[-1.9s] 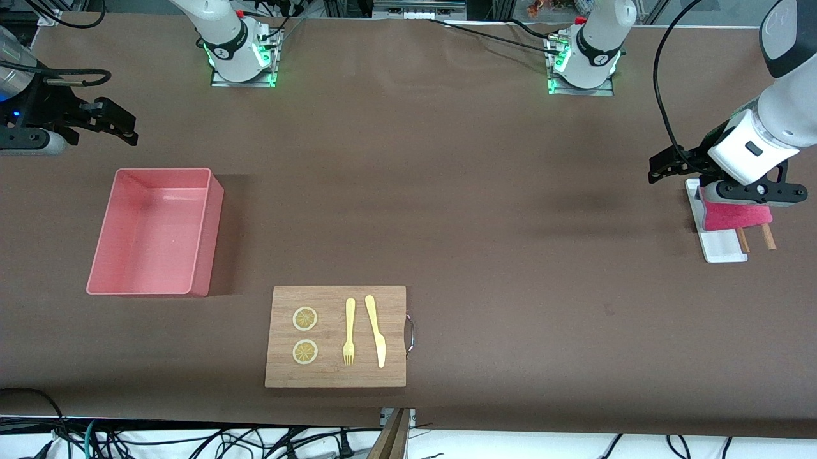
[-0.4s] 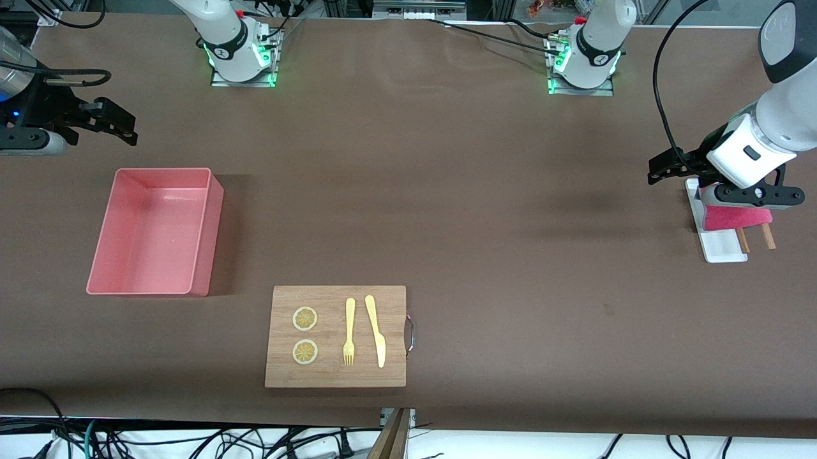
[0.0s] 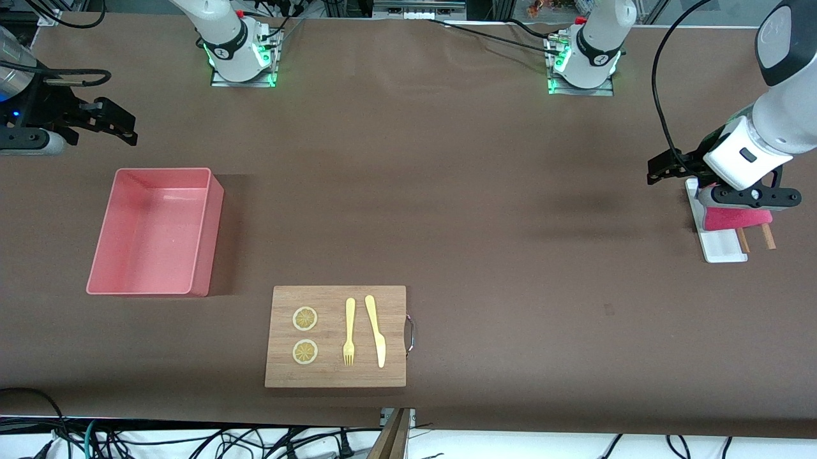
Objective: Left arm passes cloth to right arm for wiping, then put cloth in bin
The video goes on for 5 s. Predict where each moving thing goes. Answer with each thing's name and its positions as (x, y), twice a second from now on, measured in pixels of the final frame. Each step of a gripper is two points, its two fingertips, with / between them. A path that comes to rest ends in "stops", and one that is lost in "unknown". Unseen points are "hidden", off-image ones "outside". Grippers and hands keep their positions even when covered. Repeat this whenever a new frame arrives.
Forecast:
pink cloth: (734, 205) (734, 205) (734, 205) (734, 205) (734, 205) (734, 205) (734, 205) (734, 205) (743, 204) (770, 195) (742, 207)
robot's left gripper: (650, 179)/(696, 182) (662, 172)/(710, 173) (706, 172)/(751, 185) (782, 160)/outside (802, 184)/outside (775, 201)/(776, 236) (759, 206)/(757, 231) (762, 215)/(762, 217) (787, 206)/(787, 207) outside (770, 185)/(770, 186)
robot's right gripper: (79, 140)/(132, 141) (79, 140)/(132, 141) (79, 140)/(132, 141) (79, 140)/(132, 141) (79, 140)/(132, 141) (78, 140)/(132, 141) (78, 140)/(132, 141) (78, 140)/(132, 141) (78, 140)/(132, 141) (78, 141)/(132, 142) (56, 121)/(113, 122)

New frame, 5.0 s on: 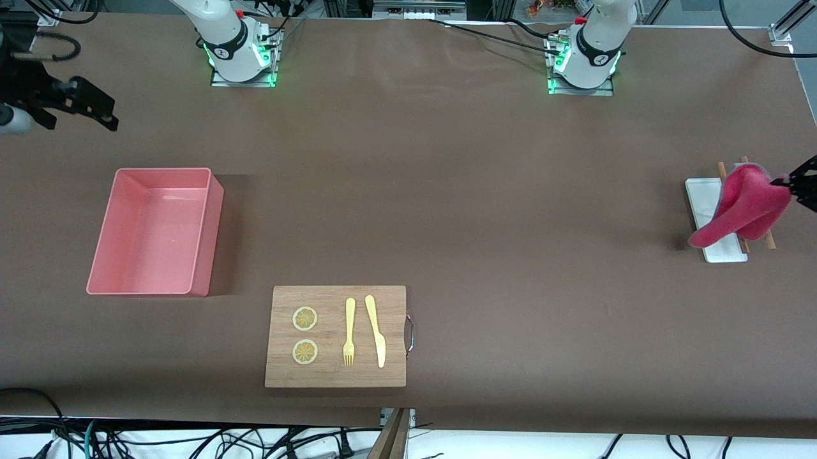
pink cloth: (746, 207) (667, 221) (586, 221) (504, 219) (426, 218) (413, 216) (405, 216) (406, 217) (391, 217) (333, 220) (264, 230)
robot's left gripper: (773, 184)/(773, 185) (692, 197)/(693, 198) (605, 196)/(605, 197) (510, 201)/(511, 201) (425, 190)/(426, 191) (399, 188)/(400, 188) (393, 188)/(394, 188) (393, 188)/(394, 188) (390, 187)/(397, 190) (417, 184)/(446, 196) (507, 187)/(545, 203)
robot's right gripper: (57, 124)/(114, 125) (99, 118)/(149, 112) (176, 139)/(209, 106) (264, 181)/(282, 140) (334, 188)/(351, 148) (356, 185)/(375, 145) (369, 199)/(388, 162) (381, 193)/(388, 180) (369, 200)/(370, 199) (335, 202)/(335, 202) (256, 200)/(257, 200)

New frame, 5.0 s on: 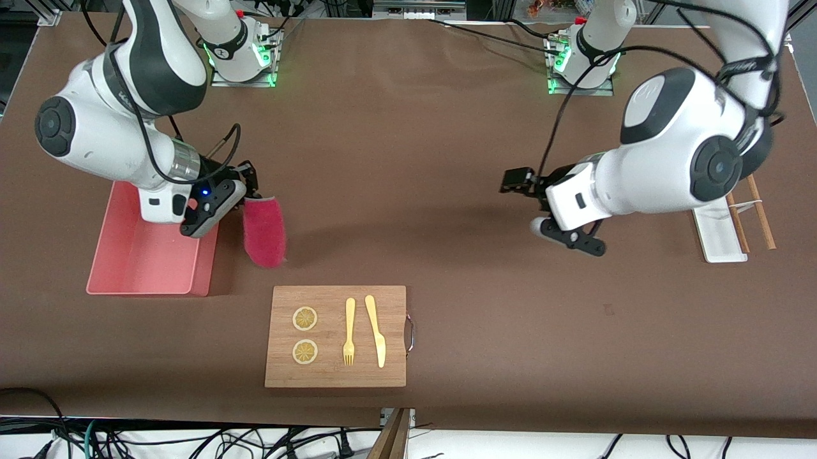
pink cloth: (264, 231) (251, 217) (270, 245) (294, 243) (327, 240) (365, 236) (363, 240) (328, 248) (278, 254) (230, 255) (182, 233)
robot's left gripper: (503, 187)/(539, 203) (591, 183)/(640, 194) (650, 195)/(702, 200) (661, 178)/(711, 186) stops
robot's right gripper: (259, 201)/(260, 201) (228, 187)/(229, 187) (249, 216)/(250, 216) (307, 222)/(308, 222) (369, 219)/(369, 219) (412, 206)/(413, 206) (359, 224)/(359, 224) (283, 244)/(284, 244) (232, 248)/(232, 248) (191, 235)/(192, 235) (141, 197)/(142, 197)

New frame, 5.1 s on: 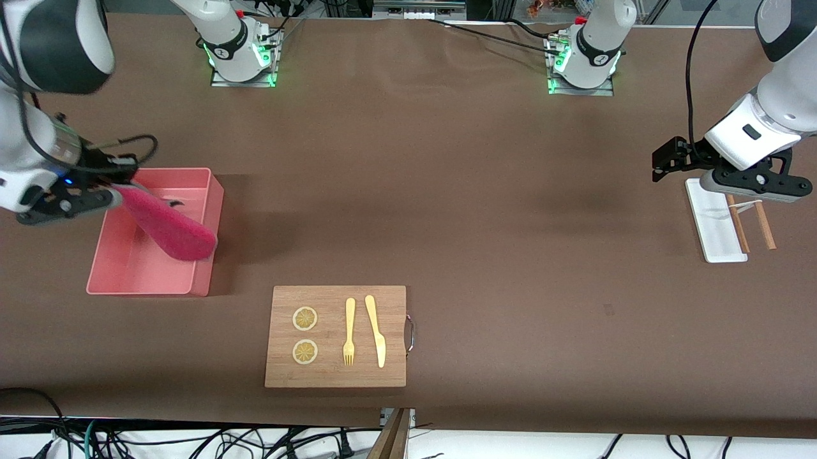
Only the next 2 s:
pink cloth: (170, 226) (147, 208) (157, 216) (179, 223) (180, 221)
robot's right gripper: (125, 184)/(126, 184) (88, 169)/(89, 168) (113, 175)/(114, 174) (93, 172)/(114, 167) (53, 147)/(106, 140)

